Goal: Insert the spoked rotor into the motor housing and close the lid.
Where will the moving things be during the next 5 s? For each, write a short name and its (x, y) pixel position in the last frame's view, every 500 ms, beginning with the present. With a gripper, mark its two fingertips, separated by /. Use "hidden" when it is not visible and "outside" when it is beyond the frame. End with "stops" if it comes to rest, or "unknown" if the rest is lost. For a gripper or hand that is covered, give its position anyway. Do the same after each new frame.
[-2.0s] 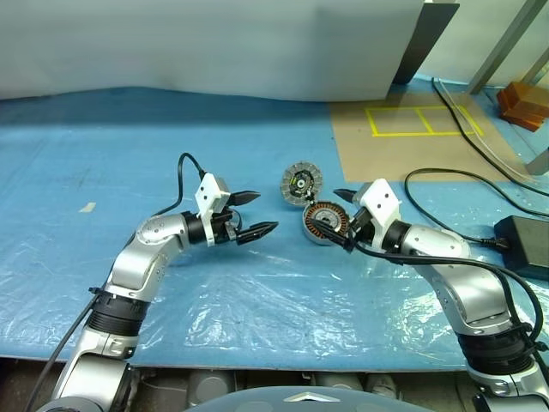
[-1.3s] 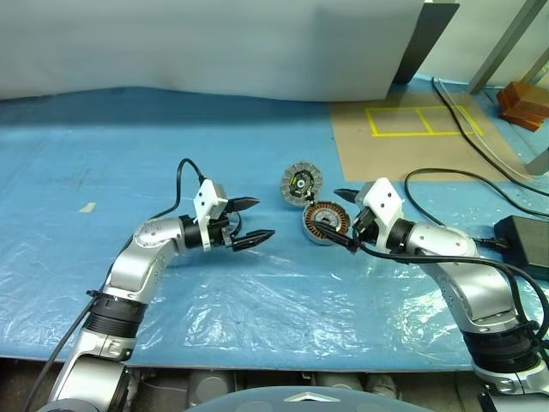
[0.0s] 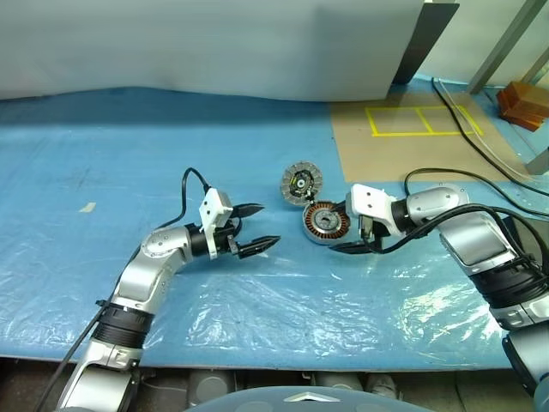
motor housing with copper coils: (326, 223) (325, 223) (324, 222) (323, 221) (319, 220) (305, 218) (304, 223) (306, 224) stops
round gray motor lid: (302, 183) (301, 183) (300, 182) (299, 182) (296, 180) (291, 176) (293, 181) stops
left gripper: (264, 207)/(280, 238) (265, 211)/(281, 241) (265, 212)/(282, 242) (265, 213)/(283, 243) (267, 212)/(285, 241) (270, 211)/(289, 241) (272, 215)/(290, 245) (270, 217)/(289, 247) (271, 213)/(288, 244) (271, 210)/(287, 241) (271, 209)/(286, 239)
right gripper: (330, 209)/(329, 247) (327, 212)/(329, 250) (321, 213)/(326, 252) (318, 215)/(323, 251) (316, 217)/(318, 243) (301, 215)/(299, 231) (290, 218)/(292, 237) (299, 219)/(295, 239) (323, 224)/(313, 241) (347, 228)/(330, 243) (362, 235)/(343, 247)

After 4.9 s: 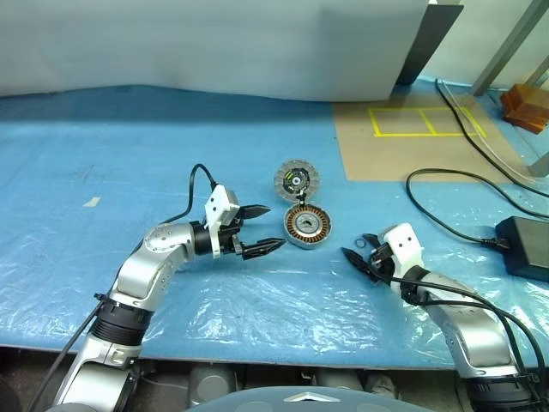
small dark ring: (360, 243) (362, 244) (349, 237) (317, 221) (304, 217) (300, 219) stops
left gripper: (271, 209)/(287, 239) (270, 209)/(285, 239) (268, 208)/(284, 239) (268, 205)/(283, 237) (268, 208)/(282, 243) (268, 210)/(282, 246) stops
right gripper: (362, 234)/(341, 247) (364, 238)/(353, 245) (352, 233)/(345, 239) (319, 216)/(314, 225) (305, 213)/(300, 221) (303, 214)/(296, 221) (303, 216)/(297, 223) (303, 216)/(297, 224) (303, 213)/(295, 227) (297, 208)/(293, 214) (305, 211)/(303, 214)

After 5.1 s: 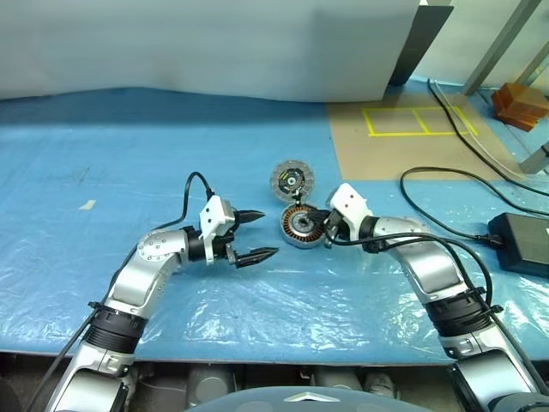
round gray motor lid: (293, 180) (293, 180) (293, 180) (294, 181) (296, 181) (298, 181) (298, 181) (298, 181) (299, 182) stops
spoked rotor: (220, 222) (220, 222) (220, 222) (220, 222) (222, 222) (224, 221) (225, 221) (224, 221) (223, 221) (228, 222) (251, 219)
left gripper: (266, 214)/(279, 249) (265, 215)/(279, 251) (261, 208)/(275, 240) (225, 171)/(236, 205) (229, 193)/(226, 228) (226, 201)/(217, 236) (229, 202)/(216, 236) (227, 202)/(219, 227) (225, 208)/(215, 229) (230, 210)/(223, 228) (251, 208)/(246, 225)
right gripper: (308, 212)/(305, 215) (298, 215)/(295, 218) (299, 205)/(297, 208) (301, 207)/(299, 210) (307, 219)/(305, 222) (309, 221)/(307, 224) (309, 224)/(306, 226) (309, 225)/(307, 227) stops

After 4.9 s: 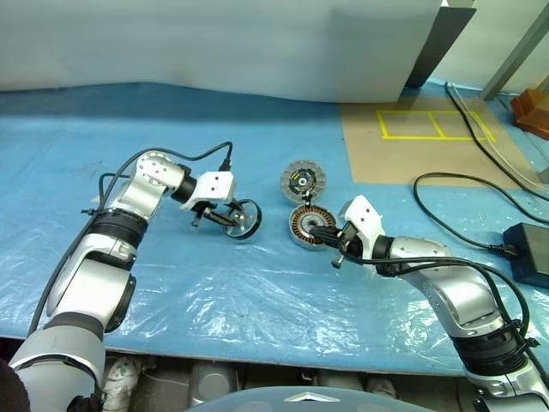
spoked rotor: (242, 219) (289, 218) (307, 218) (313, 218) (318, 219) (317, 220) (312, 225) (314, 223) (320, 226) stops
left gripper: (242, 209)/(237, 225) (287, 206)/(280, 224) (305, 208)/(299, 225) (311, 208)/(305, 224) (318, 208)/(310, 224) (317, 209)/(310, 225) (312, 214)/(307, 230) (313, 213)/(307, 231) (315, 209)/(307, 232) (276, 172)/(278, 196) (269, 171)/(275, 193)
right gripper: (311, 228)/(309, 231) (322, 211)/(320, 214) (357, 208)/(355, 210) (352, 213)/(350, 216) (347, 219)/(345, 221) (348, 222)/(345, 224) (349, 222)/(346, 225) (347, 224)/(344, 227) (346, 226)/(344, 228) (325, 211)/(323, 214) (314, 219)/(312, 221)

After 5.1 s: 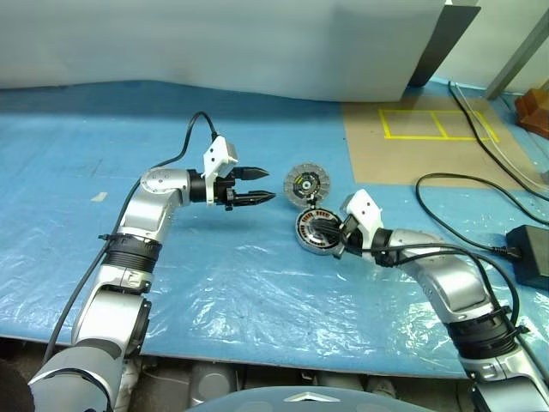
motor housing with copper coils: (320, 231) (319, 229) (323, 230) (323, 230) (304, 205) (304, 205) (303, 205) (302, 204) (301, 203) (308, 203) (303, 213)
round gray motor lid: (307, 185) (305, 185) (311, 185) (311, 185) (287, 165) (287, 165) (288, 164) (286, 163) (293, 163) (331, 163) (319, 171)
spoked rotor: (320, 227) (319, 226) (323, 227) (323, 227) (304, 201) (304, 203) (303, 202) (302, 201) (301, 200) (308, 199) (303, 210)
left gripper: (269, 173)/(276, 195) (269, 158)/(278, 177) (281, 152)/(292, 162) (301, 171)/(306, 176) (290, 134)/(293, 136) (297, 137)/(298, 140) (273, 175)/(275, 179) (272, 207)/(273, 210) (275, 211)/(276, 215) stops
right gripper: (313, 221)/(311, 224) (323, 210)/(320, 213) (335, 219)/(332, 221) (341, 233)/(339, 235) (342, 239)/(341, 241) (338, 234)/(335, 237) (322, 198)/(318, 214) (319, 201)/(317, 231) (319, 199)/(316, 222) (312, 209)/(307, 221) (305, 228)/(302, 241)

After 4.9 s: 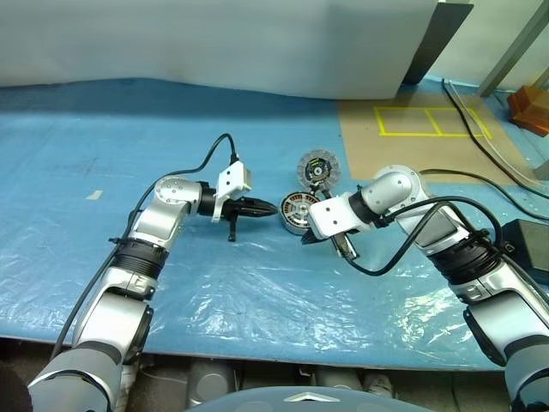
motor housing with copper coils: (303, 213) (304, 214) (303, 214) (301, 216) (301, 221) (301, 223) (301, 223) (301, 225) (298, 235) (295, 239) (302, 241)
round gray motor lid: (318, 171) (320, 171) (319, 171) (309, 171) (307, 175) (307, 177) (307, 177) (302, 178) (296, 187) (291, 190) (300, 192)
spoked rotor: (303, 209) (304, 210) (303, 210) (301, 213) (301, 218) (301, 220) (301, 220) (301, 222) (298, 233) (295, 236) (302, 238)
left gripper: (277, 208)/(278, 211) (276, 207)/(276, 210) (276, 208)/(277, 211) (277, 208)/(278, 212) (276, 205)/(277, 208) (274, 202)/(275, 205) (274, 202)/(275, 206) (277, 203)/(278, 207) (270, 203)/(271, 207) (264, 203)/(265, 207) (260, 159)/(261, 162)
right gripper: (306, 230)/(301, 242) (300, 219)/(306, 238) (303, 223)/(309, 241) (308, 225)/(313, 236) (309, 244)/(312, 250) (308, 236)/(315, 249) (307, 231)/(316, 247) (310, 232)/(315, 244) (308, 243)/(312, 254) (305, 251)/(314, 267) (315, 237)/(315, 255)

